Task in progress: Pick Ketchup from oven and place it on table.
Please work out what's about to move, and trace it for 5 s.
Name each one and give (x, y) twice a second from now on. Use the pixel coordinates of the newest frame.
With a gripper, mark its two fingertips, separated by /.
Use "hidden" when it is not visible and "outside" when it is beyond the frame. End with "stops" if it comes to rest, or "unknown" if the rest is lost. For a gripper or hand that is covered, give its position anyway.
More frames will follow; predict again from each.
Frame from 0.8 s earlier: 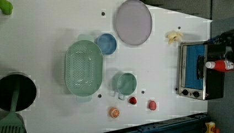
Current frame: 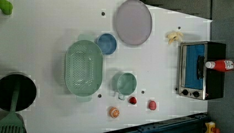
red ketchup bottle: (221, 65) (221, 65) (221, 65) (221, 65) (220, 66) (220, 65) (221, 65) (229, 62) (227, 55) (210, 54) (176, 65)
black robot gripper: outside outside (224, 67)/(226, 84) outside (225, 60)/(224, 75) (223, 60)/(222, 73) (224, 60)/(223, 72) (233, 58)/(232, 70) (228, 48)/(233, 61) (208, 44)/(218, 57) (172, 55)/(182, 67)

